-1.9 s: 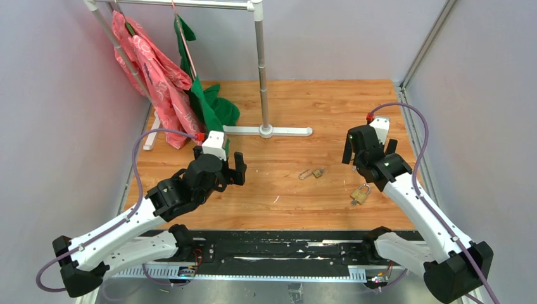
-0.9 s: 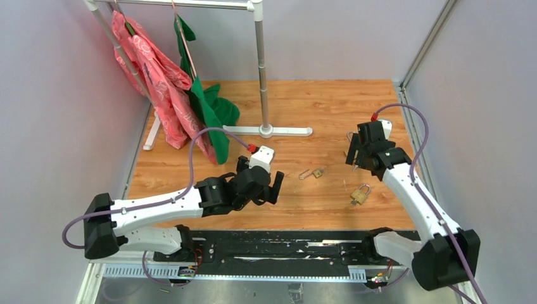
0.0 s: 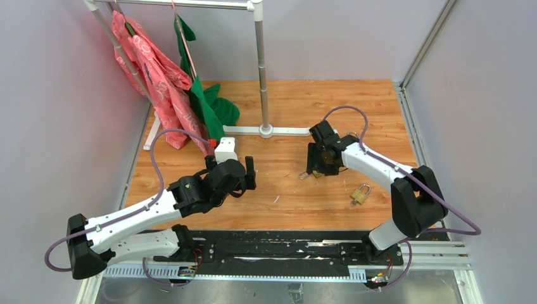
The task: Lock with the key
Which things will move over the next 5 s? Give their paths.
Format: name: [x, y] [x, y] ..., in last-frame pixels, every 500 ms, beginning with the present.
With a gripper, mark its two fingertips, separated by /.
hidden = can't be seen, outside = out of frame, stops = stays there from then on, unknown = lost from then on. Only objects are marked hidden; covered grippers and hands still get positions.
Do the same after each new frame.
small long-shackle brass padlock: [312, 174] [312, 174] [312, 174] [312, 174] [312, 174] [311, 174] [303, 175] [299, 177] [295, 174] [287, 164] [282, 159]
robot's left gripper: [228, 171]/[254, 172] [221, 172]/[247, 172] [219, 174]/[245, 173] [224, 174]/[250, 175] [228, 175]/[254, 177] [228, 175]/[254, 176] [235, 178]/[260, 180] [233, 177]/[259, 179] [231, 178]/[256, 178] [251, 181]/[271, 183] [261, 171]/[274, 170]
robot's right gripper: [310, 172]/[325, 173] [304, 177]/[311, 181] [304, 174]/[308, 177] [315, 165]/[331, 170] [314, 169]/[326, 177] [313, 171]/[322, 177] [302, 173]/[311, 179] [298, 180]/[305, 184] [300, 178]/[300, 178] [287, 164]/[287, 164] [280, 160]/[280, 160]

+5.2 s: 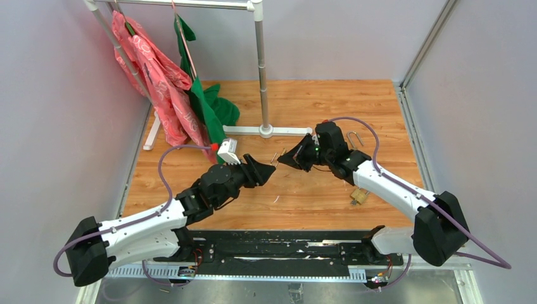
small long-shackle brass padlock: [281, 158] [280, 158] [277, 157] [274, 157] [273, 178] [272, 181] [271, 174] [271, 169] [272, 174] [278, 168] [273, 174]
small silver key: hidden hidden hidden [285, 155] [286, 178] [285, 183] hidden hidden hidden hidden hidden
robot's left gripper: [263, 166]/[274, 166] [272, 164]/[276, 163] [269, 159]/[270, 159] [266, 161]/[266, 161] [263, 177]/[263, 178] [262, 181]/[262, 182] [261, 182]/[261, 182] [248, 156]/[259, 177] [258, 162]/[265, 184] [241, 146]/[255, 172] [258, 153]/[264, 174]
robot's right gripper: [279, 160]/[279, 160] [277, 160]/[277, 160] [276, 159]/[281, 164] [296, 167]/[301, 160] [288, 181]/[291, 161] [279, 193]/[277, 175] [274, 186]/[274, 184] [281, 169]/[281, 168] [278, 178]/[278, 178] [283, 171]/[283, 170] [280, 179]/[280, 178]

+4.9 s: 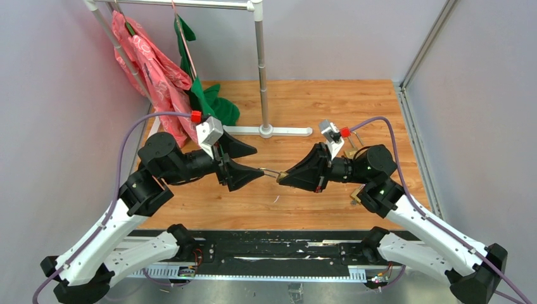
robot's left gripper: [257, 150]/[264, 171] [266, 167]/[267, 178] [267, 166]/[268, 186] [268, 176]/[268, 178] [271, 176]/[271, 177] [271, 177]/[271, 177] [268, 180]/[268, 180] [266, 181]/[266, 182] [269, 180]/[269, 180] [274, 178]/[273, 179] [277, 166]/[277, 167]

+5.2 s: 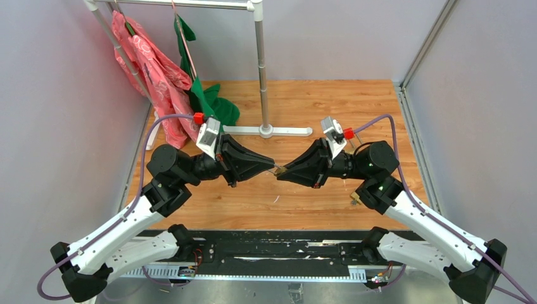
small long-shackle brass padlock: [276, 169] [274, 167] [279, 152] [294, 140] [299, 139] [295, 140] [290, 140] [288, 140] [288, 140] [288, 140] [282, 138]
robot's left gripper: [277, 165]/[277, 165] [277, 160]/[278, 165] [266, 165]/[274, 185] [256, 147]/[269, 164] [283, 138]/[292, 147] [298, 137]/[299, 138] [287, 131]/[287, 131] [286, 132]/[287, 132] [286, 131]/[286, 131] [286, 131]/[286, 131] [279, 126]/[280, 126]
robot's right gripper: [275, 173]/[275, 172] [274, 171]/[274, 170] [278, 162]/[278, 161] [299, 144]/[299, 144] [301, 148]/[301, 147] [299, 150]/[298, 150] [301, 154]/[300, 149] [296, 151]/[296, 147] [296, 148]/[296, 148] [296, 149]/[296, 149] [301, 159]/[301, 159]

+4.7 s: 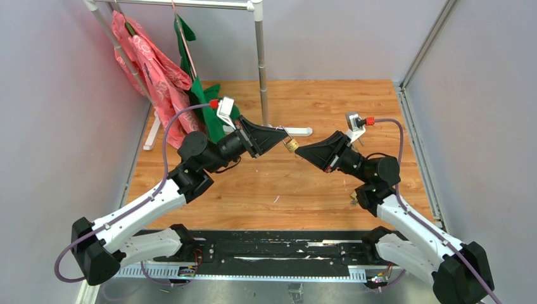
small long-shackle brass padlock: [288, 140] [280, 137] [275, 170] [259, 179] [255, 176] [253, 176] [253, 177] [253, 177] [253, 177] hidden hidden
small silver key: [297, 150] [302, 160] [309, 168] hidden hidden hidden hidden [247, 206] stops
robot's left gripper: [286, 131]/[286, 131] [277, 127]/[277, 127] [278, 163]/[279, 163] [262, 173]/[262, 173] [257, 172]/[259, 172] [245, 164]/[255, 166] [249, 148]/[260, 152] [246, 143]/[256, 147] [246, 144]/[257, 148] [266, 164]/[278, 171] [277, 171]/[291, 178]
robot's right gripper: [296, 150]/[296, 150] [304, 161]/[304, 161] [313, 168]/[313, 168] [286, 184]/[286, 184] [291, 181]/[291, 181] [290, 184]/[290, 184] [258, 196]/[258, 196] [246, 202]/[248, 203] [247, 197]/[255, 197] [338, 145]/[354, 150] [353, 137]/[366, 140]

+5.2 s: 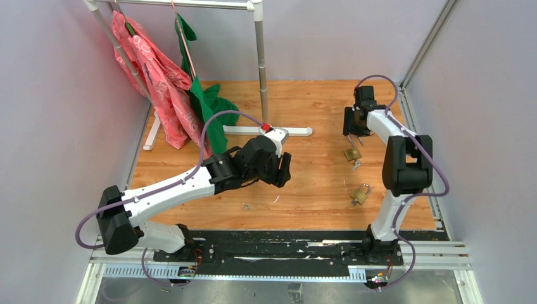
large open brass padlock with keys: [353, 149] [344, 157] [331, 168] [316, 170] [303, 168] [290, 161] [289, 161] [289, 162] [297, 173] [294, 178] [293, 179]
robot's left gripper: [276, 169]/[290, 176] [274, 167]/[288, 173] [262, 160]/[282, 167] [266, 154]/[284, 162] [290, 161]/[304, 164] [290, 153]/[304, 155] [242, 151]/[259, 151] [222, 157]/[239, 155] [229, 159]/[247, 158] [257, 167]/[271, 162] [277, 166]/[285, 163]
robot's right gripper: [346, 134]/[358, 135] [347, 142]/[348, 142] [330, 158]/[330, 158] [314, 164]/[314, 164] [304, 161]/[304, 161] [304, 159]/[305, 158] [285, 159]/[291, 157] [283, 156]/[283, 156] [288, 168]/[288, 168] [286, 175]/[286, 175] [285, 175]/[285, 175]

